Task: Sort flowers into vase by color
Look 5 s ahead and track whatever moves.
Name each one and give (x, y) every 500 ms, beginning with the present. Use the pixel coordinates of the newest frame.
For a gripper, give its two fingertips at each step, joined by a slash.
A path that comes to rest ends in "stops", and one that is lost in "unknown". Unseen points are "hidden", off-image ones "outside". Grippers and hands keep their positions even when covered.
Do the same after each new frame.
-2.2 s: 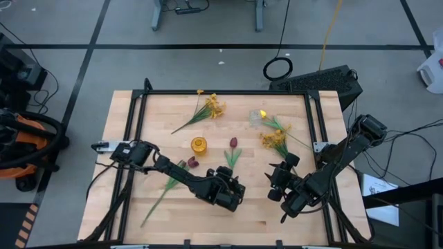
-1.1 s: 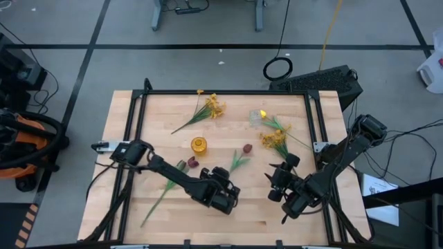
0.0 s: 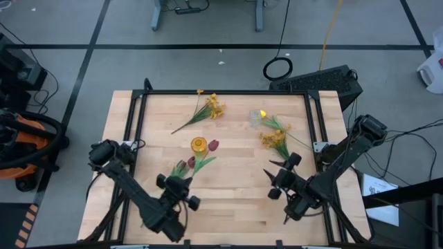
dark red tulip: (193, 172) (183, 174) (183, 173) (179, 176) (175, 178) (172, 181) stops
robot's left gripper: (191, 178)/(191, 178) (180, 179)/(180, 179) (181, 178)/(181, 178) (178, 175)/(178, 175) (168, 181)/(168, 181) (155, 181)/(165, 185) (171, 131)/(178, 136) (184, 108)/(190, 113) (182, 115)/(188, 123) (183, 118)/(188, 125) (183, 124)/(185, 128)
robot's right gripper: (264, 167)/(268, 159) (232, 138)/(232, 132) (213, 115)/(212, 107) (208, 135)/(208, 127) (217, 136)/(217, 129) (233, 148)/(232, 141) (249, 181)/(248, 173) (251, 185)/(251, 177) (253, 188)/(252, 180) (249, 182)/(249, 174) (248, 182)/(248, 174)

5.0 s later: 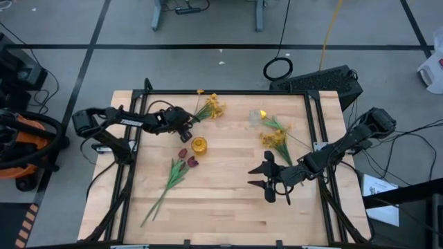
yellow daisy bunch: (204, 112) (204, 105) (209, 94) (218, 98) (229, 120) (237, 132) (244, 137) (251, 141) (250, 147) (244, 153) (246, 152)
robot's left gripper: (183, 124)/(185, 128) (188, 121)/(188, 122) (193, 109)/(194, 109) (207, 120)/(207, 120) (220, 145)/(220, 145) (234, 156)/(234, 156) (237, 159)/(237, 160) (237, 160)/(237, 163) (231, 159)/(234, 171) (217, 173)/(222, 186) (209, 186)/(212, 200)
robot's right gripper: (248, 182)/(248, 174) (248, 183)/(248, 175) (248, 179)/(249, 170) (240, 166)/(243, 159) (228, 168)/(229, 158) (229, 168)/(230, 155) (229, 168)/(229, 161) (230, 169)/(230, 168) (232, 174)/(232, 174) (242, 182)/(242, 182) (253, 182)/(253, 182)

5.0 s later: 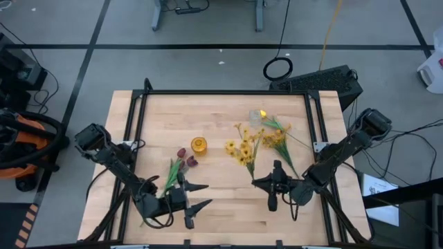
yellow daisy bunch: (246, 152) (265, 133) (282, 127) (287, 133) (288, 136) stops
robot's left gripper: (209, 186)/(212, 200) (206, 188)/(210, 201) (206, 188)/(210, 201) (206, 188)/(210, 200) (204, 193)/(208, 206) (189, 187)/(195, 197) (166, 181)/(175, 188) (161, 181)/(169, 188) (161, 176)/(168, 182) (163, 179)/(169, 183) (157, 180)/(166, 186)
robot's right gripper: (253, 182)/(253, 182) (274, 163)/(274, 163) (290, 159)/(290, 159) (292, 161)/(293, 161) (291, 164)/(297, 162) (289, 165)/(297, 161) (270, 180)/(276, 173) (261, 189)/(266, 180) stops

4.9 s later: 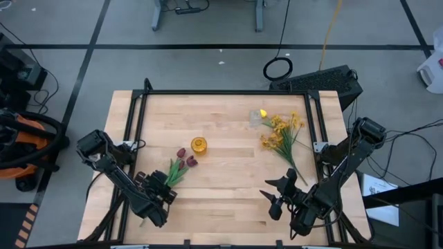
robot's left gripper: (158, 178)/(166, 183) (157, 188)/(168, 195) (160, 188)/(170, 195) (162, 192)/(169, 196) (162, 192)/(166, 194) (164, 194)/(165, 194) (165, 196)/(165, 197) (169, 193)/(170, 194) stops

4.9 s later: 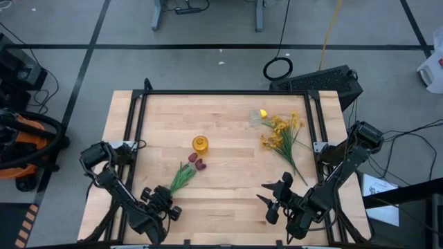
dark red tulip: (175, 183) (175, 183) (175, 183) (175, 183) (176, 184) (177, 185) (182, 190) (190, 196) (213, 201) (235, 205) (248, 208)
robot's left gripper: (170, 196)/(172, 197) (170, 195)/(171, 196) (169, 188)/(177, 193) (172, 188)/(175, 191) (174, 190)/(175, 191) (174, 193)/(175, 193) (175, 195)/(175, 195) (186, 202)/(186, 202) (204, 191)/(204, 191) (230, 200)/(230, 200) (240, 208)/(240, 208)
robot's right gripper: (257, 194)/(261, 185) (257, 194)/(261, 186) (257, 194)/(261, 185) (257, 194)/(261, 185) (257, 194)/(261, 185) (257, 194)/(261, 185) (257, 194)/(261, 185) (255, 194)/(259, 185) (244, 193)/(248, 183) (215, 213)/(215, 201) (218, 223)/(215, 211)

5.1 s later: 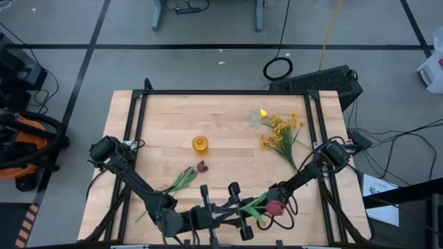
dark red tulip: (247, 209) (242, 216) (226, 211) (224, 207) (225, 205) (227, 207) (226, 212) (225, 207) (217, 185) (212, 159) (209, 130)
robot's left gripper: (238, 210)/(238, 210) (234, 213)/(234, 216) (222, 210)/(225, 220) (218, 210)/(221, 221) (228, 202)/(231, 212) (233, 201)/(235, 212) (235, 207)/(235, 211) (235, 209)/(235, 209) (225, 186)/(225, 186) (215, 156)/(215, 157) (210, 132)/(211, 133)
robot's right gripper: (217, 222)/(215, 212) (216, 216)/(216, 216) (220, 214)/(220, 213) (226, 208)/(226, 208) (226, 208)/(226, 208) (226, 208)/(226, 208) (226, 208)/(226, 208) (226, 209)/(226, 208) (227, 212)/(228, 200) stops

